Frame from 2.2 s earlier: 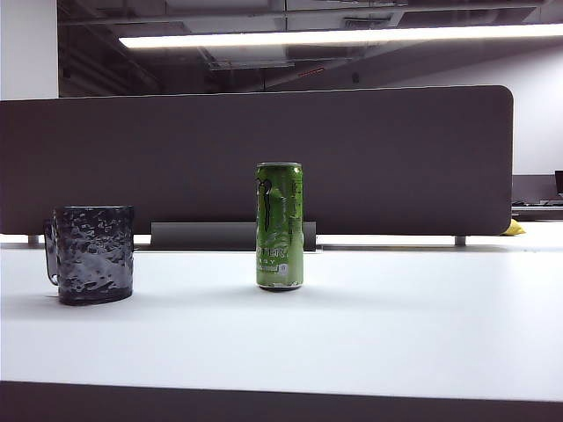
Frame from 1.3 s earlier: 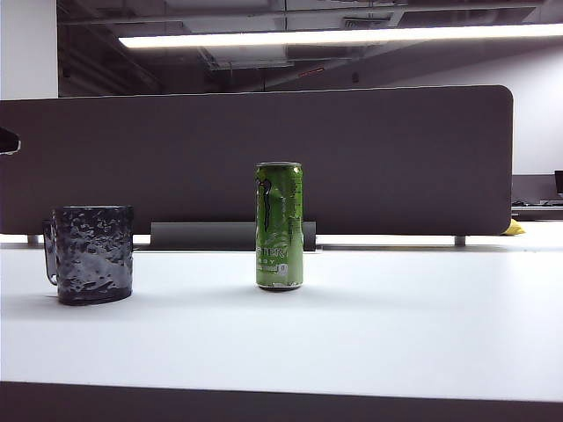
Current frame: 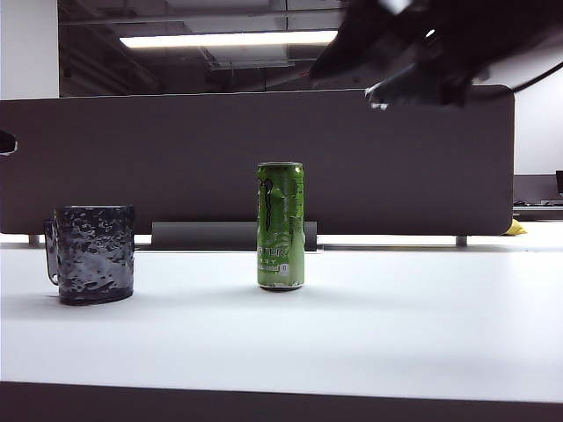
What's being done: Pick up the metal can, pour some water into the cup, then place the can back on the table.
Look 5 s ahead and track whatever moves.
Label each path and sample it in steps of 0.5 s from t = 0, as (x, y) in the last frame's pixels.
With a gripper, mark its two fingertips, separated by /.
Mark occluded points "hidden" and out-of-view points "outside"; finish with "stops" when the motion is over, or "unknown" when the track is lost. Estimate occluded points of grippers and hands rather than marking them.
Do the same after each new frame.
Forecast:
robot's right gripper: (305, 84)/(365, 104) (252, 156)/(311, 169) (245, 168)/(303, 178) (240, 176)/(297, 185) (236, 184)/(293, 193) (236, 188)/(293, 196) (236, 191)/(293, 199) (240, 192)/(291, 199) (244, 193)/(288, 199) (250, 194)/(282, 199) (250, 195)/(281, 197)

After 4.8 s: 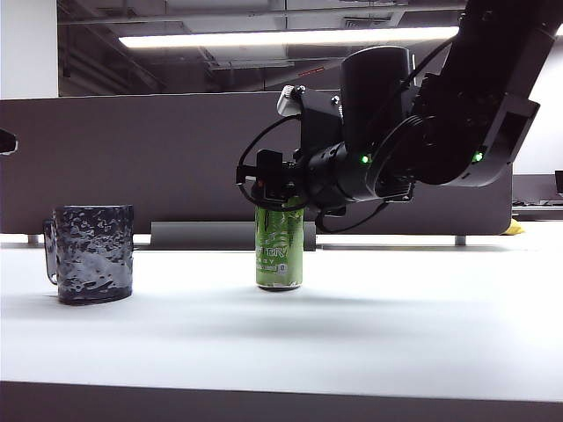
green Monster energy can: (279, 226) (273, 218) (254, 191) (215, 159) (185, 151) (172, 155) (163, 168) (160, 178) (161, 180) (163, 192) (165, 185)
robot's left gripper: (23, 146)/(23, 146) (23, 146)/(23, 146) (23, 146)/(23, 146) (23, 146)/(23, 146) (19, 147)/(19, 147) outside stops
robot's right gripper: (250, 194)/(282, 199) (245, 193)/(277, 195) (222, 157)/(252, 161) (168, 116)/(199, 116) (145, 124)/(176, 119) (134, 133)/(165, 125) (120, 148)/(149, 136) (115, 165)/(141, 147) (119, 175)/(141, 154) (121, 193)/(140, 168) (125, 193)/(139, 164)

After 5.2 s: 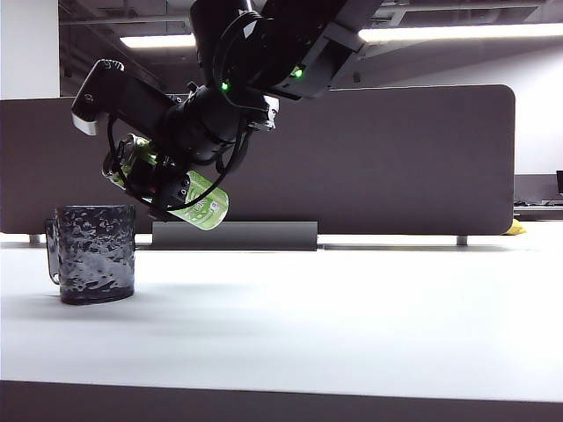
green Monster energy can: (165, 182) (157, 171) (157, 172) (162, 175) (163, 175) (164, 175) (164, 175) (163, 174) (163, 171) (164, 172) (167, 173)
robot's right gripper: (126, 192)/(138, 162) (119, 181)/(130, 150) (116, 191)/(123, 158) (123, 192)/(128, 158) (126, 192)/(131, 159) (126, 192)/(131, 159) (126, 192)/(131, 158) (126, 191)/(131, 158) (126, 188)/(130, 154) (123, 187)/(131, 155) (123, 185)/(137, 155)

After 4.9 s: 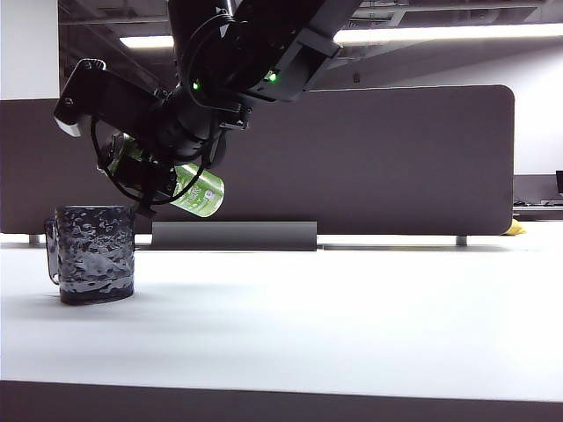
green Monster energy can: (165, 174) (174, 170) (181, 172) (207, 180) (219, 197) (230, 211) (235, 219) (235, 224) stops
robot's right gripper: (122, 185)/(134, 155) (129, 171)/(151, 149) (135, 158)/(163, 145) (173, 145)/(201, 143) (187, 170)/(214, 174) (207, 175)/(232, 185) (208, 188)/(233, 194) (208, 193)/(233, 198) (199, 191)/(240, 199) (192, 178)/(240, 189) (215, 17)/(262, 45)

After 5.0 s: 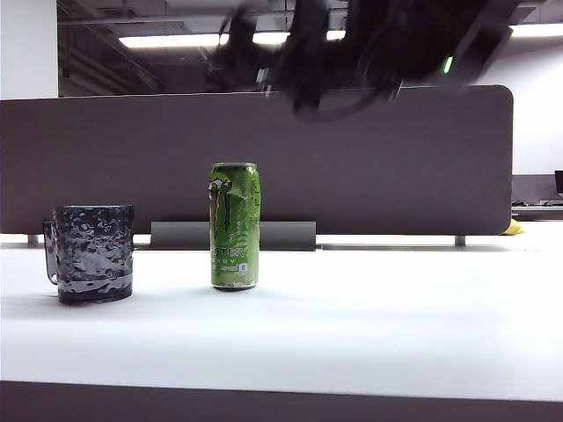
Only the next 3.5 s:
robot's right gripper: (209, 48)/(257, 72) outside outside outside outside outside outside outside

